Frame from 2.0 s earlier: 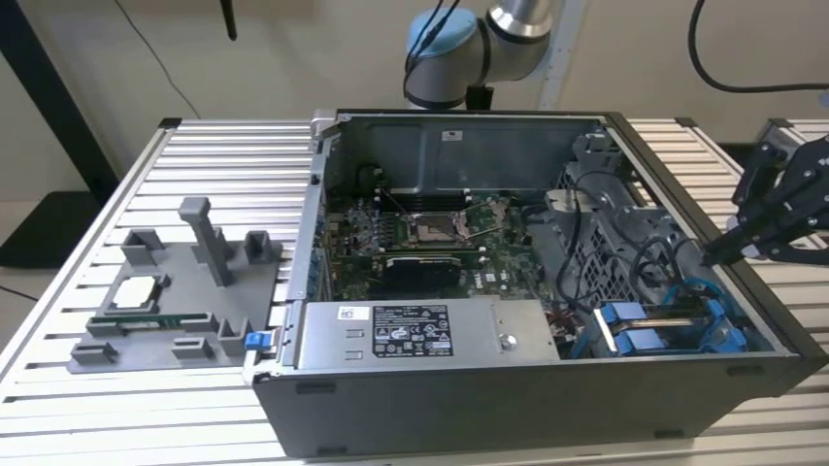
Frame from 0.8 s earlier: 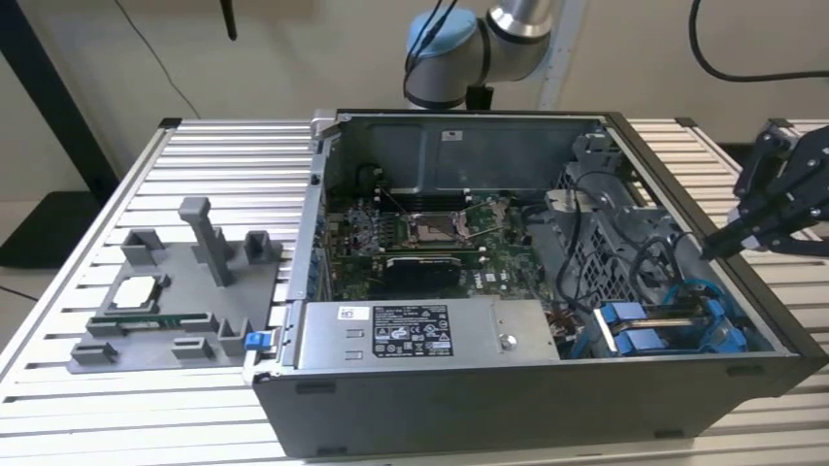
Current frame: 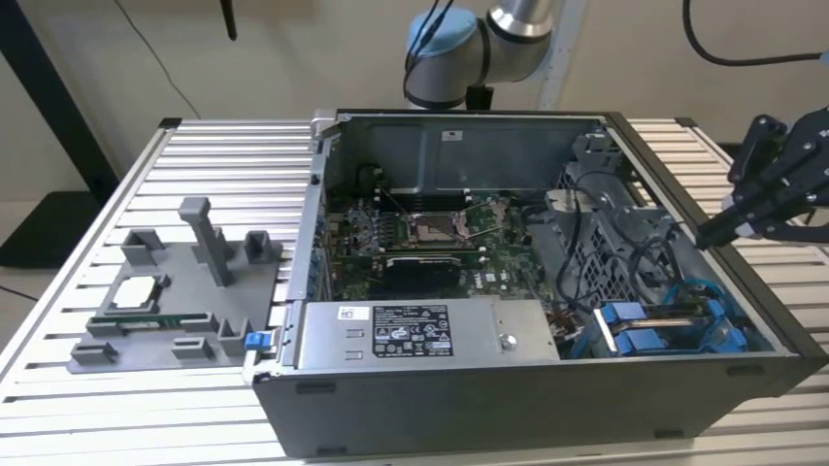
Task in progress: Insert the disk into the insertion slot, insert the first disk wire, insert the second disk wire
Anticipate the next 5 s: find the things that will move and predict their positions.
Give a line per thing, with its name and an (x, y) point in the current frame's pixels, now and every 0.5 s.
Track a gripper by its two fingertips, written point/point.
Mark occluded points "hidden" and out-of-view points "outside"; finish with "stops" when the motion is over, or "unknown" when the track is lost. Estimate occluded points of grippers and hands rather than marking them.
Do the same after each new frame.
black disk cable: (668, 239) (663, 237) (651, 235) (638, 234) (625, 233) (620, 235) (621, 240) (622, 244) (622, 248) stops
gripper: (711, 236)/(711, 236) (704, 231)/(704, 231) (690, 230)/(690, 230) (670, 232)/(670, 232) (651, 238)/(651, 238) (649, 246)/(649, 246) (655, 250)/(655, 250) (659, 254)/(659, 254) (657, 258)/(657, 258) (654, 264)/(654, 264) (653, 271)/(653, 271)

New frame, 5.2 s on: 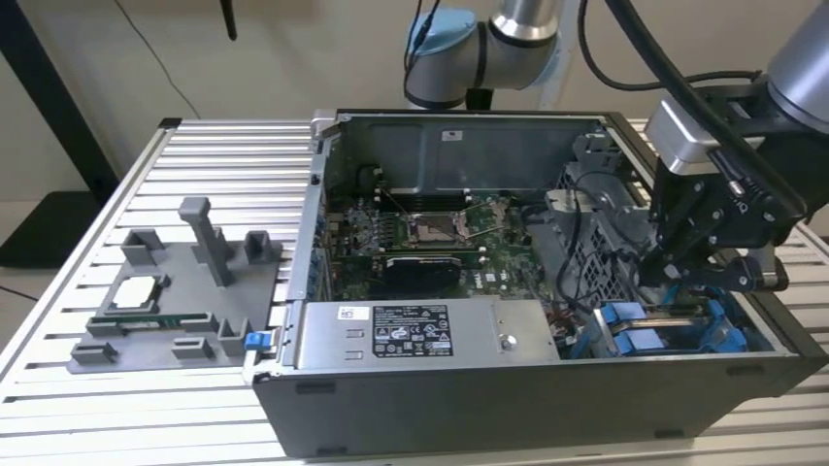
gripper: (653, 273)/(653, 273) (654, 274)/(654, 274) (656, 277)/(656, 277) (660, 283)/(660, 283) (664, 286)/(664, 286) (670, 289)/(670, 289) (672, 292)/(672, 292) (674, 294)/(674, 294) (675, 294)/(675, 294) (675, 293)/(675, 293) (669, 274)/(686, 305)

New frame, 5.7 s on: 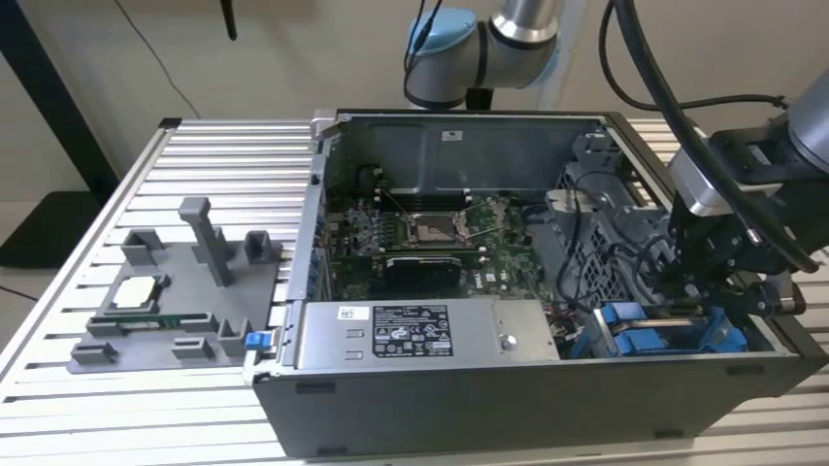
gripper: (660, 239)/(702, 322) (657, 230)/(695, 314) (656, 221)/(690, 305) (665, 268)/(665, 268) (668, 272)/(668, 272) (671, 280)/(671, 280) (677, 293)/(677, 293) stops

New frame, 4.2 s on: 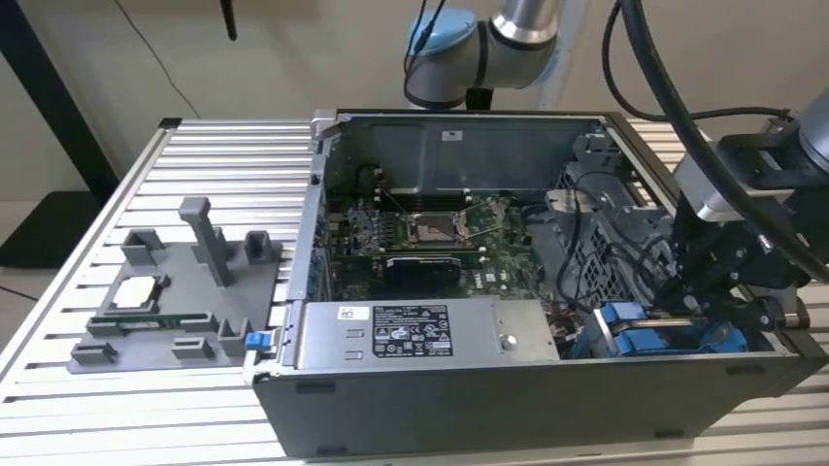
gripper: (671, 299)/(671, 299) (676, 298)/(676, 298) (680, 297)/(680, 297) (679, 297)/(679, 297) (679, 297)/(679, 297) (679, 297)/(679, 297) (679, 298)/(679, 298) (678, 300)/(678, 300) (677, 300)/(677, 300) (676, 301)/(676, 301) (665, 256)/(702, 341)

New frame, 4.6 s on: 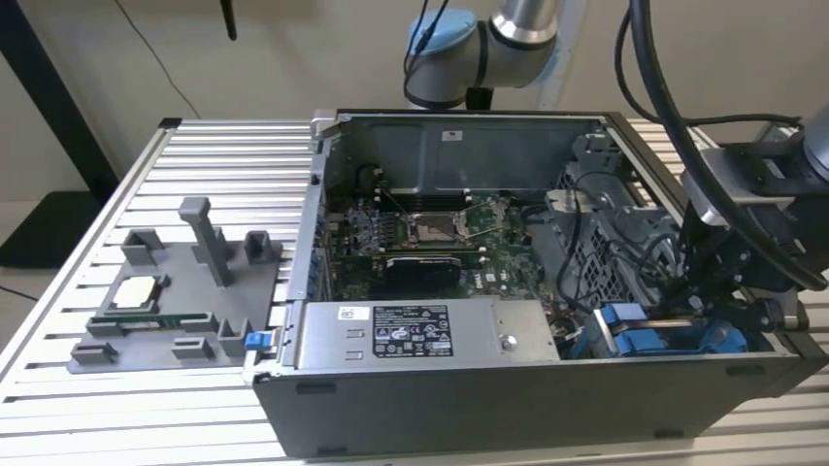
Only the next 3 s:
gripper: (676, 301)/(676, 301) (666, 255)/(703, 340) (674, 243)/(712, 329) (683, 229)/(724, 317) (688, 223)/(731, 311) (702, 269)/(702, 269) (704, 271)/(704, 271)

